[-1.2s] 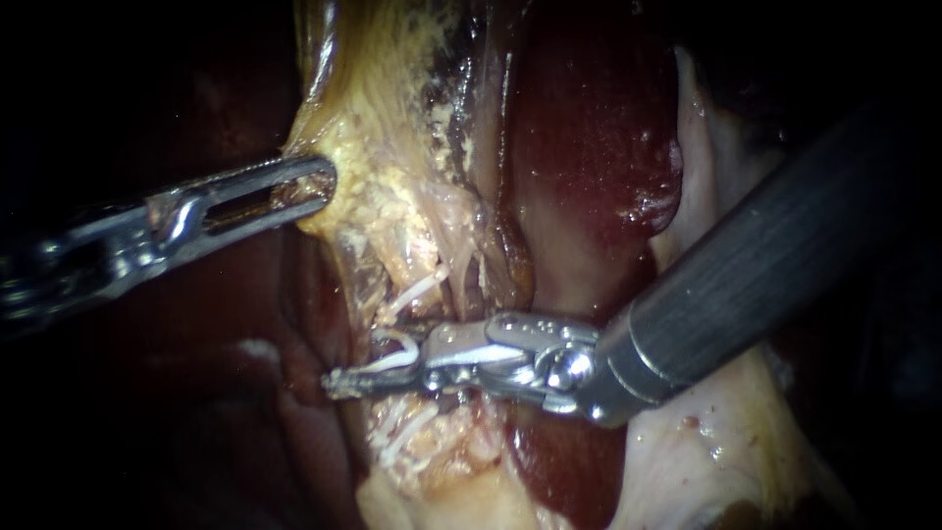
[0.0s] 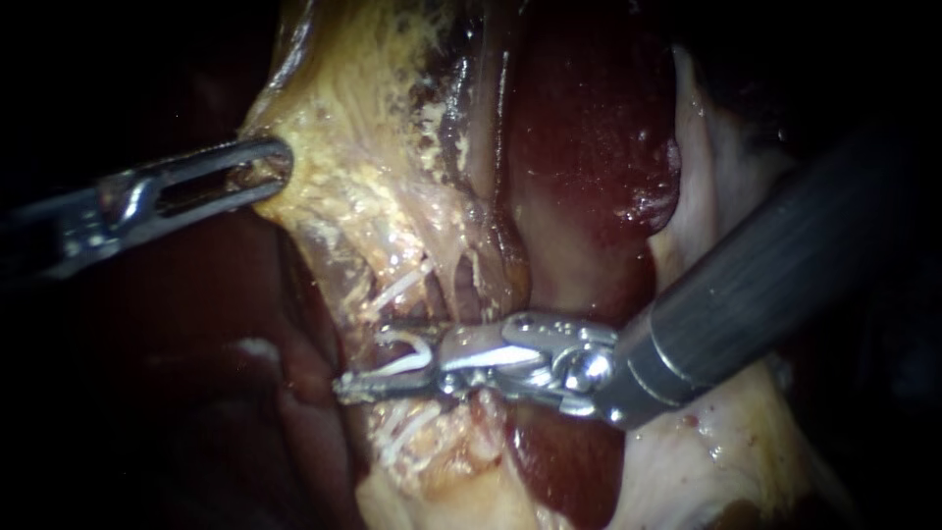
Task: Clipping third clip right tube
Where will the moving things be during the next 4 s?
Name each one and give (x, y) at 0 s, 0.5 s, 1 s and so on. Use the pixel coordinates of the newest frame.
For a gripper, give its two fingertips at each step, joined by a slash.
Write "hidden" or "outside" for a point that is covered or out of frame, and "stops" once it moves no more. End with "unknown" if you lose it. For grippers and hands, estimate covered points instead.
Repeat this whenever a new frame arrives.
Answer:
white surgical clip: (391, 358) (454, 335) (499, 317) (464, 321) (439, 326) (424, 324) (417, 327) (414, 322) (415, 307)
yellowish gallbladder: (386, 144) (373, 139) (361, 135) (355, 134) stops
left gripper: (291, 156)/(287, 172) (267, 145)/(263, 161) (247, 135)/(244, 152) (239, 134)/(236, 150) (236, 134)/(233, 150) (232, 129)/(229, 145) stops
right gripper: (336, 390)/(377, 330) (393, 369)/(429, 304) (433, 351)/(465, 284) (405, 353)/(435, 291) (386, 357)/(401, 300) (373, 354)/(384, 304) (367, 355)/(376, 308) (366, 347)/(374, 306) (366, 329)/(377, 291)

